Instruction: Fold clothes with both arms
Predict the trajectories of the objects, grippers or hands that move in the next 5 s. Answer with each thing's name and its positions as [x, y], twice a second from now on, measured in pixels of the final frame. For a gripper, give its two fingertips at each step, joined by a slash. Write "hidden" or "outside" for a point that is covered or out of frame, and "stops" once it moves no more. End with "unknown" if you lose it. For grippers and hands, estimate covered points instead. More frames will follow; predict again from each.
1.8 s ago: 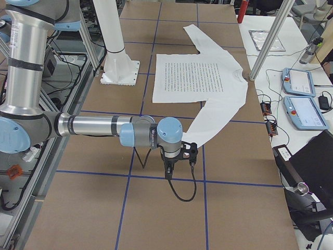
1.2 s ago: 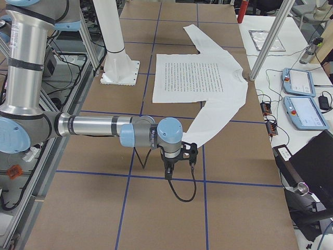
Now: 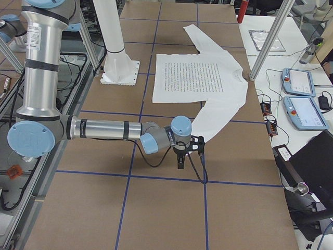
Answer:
white long-sleeved printed shirt: [204, 83] [204, 83] [204, 83] [204, 83] [204, 83] [204, 83] [204, 83] [204, 82] [203, 79] [203, 76] [202, 75]
robot's right gripper: [182, 150]/[181, 166] [185, 146]/[184, 160] [185, 140]/[184, 154] [184, 142]/[183, 155] [184, 144]/[183, 154] [184, 147]/[183, 153] [186, 145]/[186, 146] [194, 124]/[194, 125] [208, 80]/[208, 81] [218, 51]/[218, 51] [216, 33]/[216, 34]

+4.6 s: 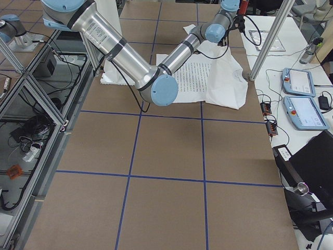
robot's left gripper: outside outside outside/[197, 0] outside/[197, 1] outside/[198, 1] outside/[198, 1] [200, 0]/[199, 5] [193, 11]/[193, 15] [189, 18]/[190, 22] [188, 21]/[188, 26] [187, 22]/[187, 27]
robot's right gripper: [219, 45]/[219, 45] [214, 33]/[214, 34] [210, 43]/[210, 44] [208, 50]/[208, 50] [204, 51]/[204, 51] [201, 43]/[204, 51] [201, 43]/[204, 52] [205, 52]/[206, 60] [208, 70]/[210, 80] [206, 81]/[209, 93] [205, 83]/[208, 94]

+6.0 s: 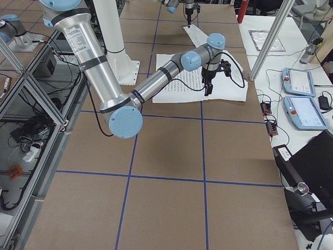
robot's left gripper: [189, 24]/[188, 28] [189, 25]/[189, 28] [189, 26]/[189, 28] [190, 27]/[190, 27] [190, 27]/[190, 27] [199, 27]/[199, 27] [210, 25]/[210, 25] [216, 27]/[216, 27] [212, 39]/[212, 39] [205, 45]/[205, 45] [199, 53]/[199, 53]
robot's right gripper: [203, 84]/[206, 95] [203, 83]/[206, 95] [203, 84]/[206, 96] [203, 84]/[206, 96] [204, 86]/[206, 98] [202, 96]/[204, 108] [193, 113]/[194, 126] [183, 126]/[183, 140] [183, 127]/[183, 141] stops

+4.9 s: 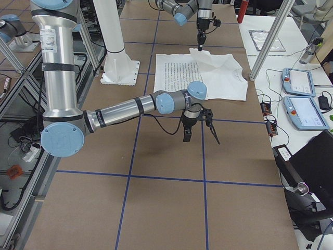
robot's left gripper: [200, 52]/[200, 52] [201, 59]/[201, 59] [203, 66]/[203, 66] [199, 69]/[199, 69] [198, 70]/[198, 70] [198, 75]/[198, 75] [195, 80]/[195, 80] [192, 80]/[193, 82] [190, 74]/[191, 77] [187, 61]/[187, 64] [182, 47]/[182, 51]
robot's right gripper: [185, 127]/[185, 141] [186, 127]/[186, 141] [187, 127]/[187, 141] [188, 128]/[188, 142] [188, 128]/[189, 141] [190, 127]/[190, 141] [191, 126]/[192, 140] [193, 123]/[194, 137] [194, 112]/[194, 125] [183, 99]/[182, 111] [169, 94]/[168, 104]

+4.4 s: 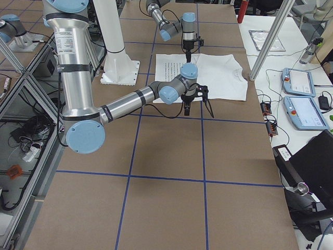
robot's left gripper: [188, 65]/[188, 68] [184, 50]/[184, 54] [180, 42]/[178, 46] [179, 40]/[177, 45] [179, 40]/[177, 44] [179, 40]/[177, 45] [178, 40]/[177, 45] [178, 41]/[177, 45] [178, 41]/[177, 45] [176, 41]/[176, 46] [164, 48]/[165, 53]
robot's right gripper: [187, 102]/[187, 115] [173, 94]/[172, 105] [162, 93]/[161, 104] [156, 96]/[155, 106] [155, 95]/[155, 103] [155, 96]/[155, 104] [155, 98]/[155, 105] [155, 100]/[155, 104] [155, 98]/[155, 99] [155, 95]/[155, 96] [156, 94]/[156, 94]

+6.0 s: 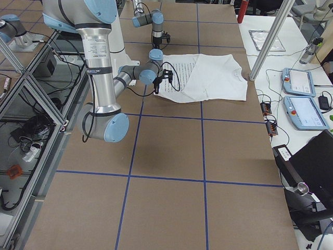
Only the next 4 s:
white long-sleeved printed shirt: [200, 78] [201, 78] [200, 77] [198, 76] [196, 76] [186, 74] [179, 74] [183, 74] [187, 74]
robot's left gripper: [157, 55]/[157, 59] [157, 55]/[157, 59] [157, 57]/[157, 57] [156, 52]/[156, 52] [154, 47]/[154, 47] [145, 41]/[145, 41] [138, 36]/[138, 36] [147, 33]/[146, 34] [162, 34]/[162, 34]
robot's right gripper: [157, 93]/[157, 94] [158, 93]/[158, 94] [158, 93]/[158, 94] [159, 92]/[159, 93] [152, 90]/[152, 90] [141, 82]/[141, 83] [138, 78]/[138, 79] [153, 78]/[153, 78] [172, 75]/[172, 76]

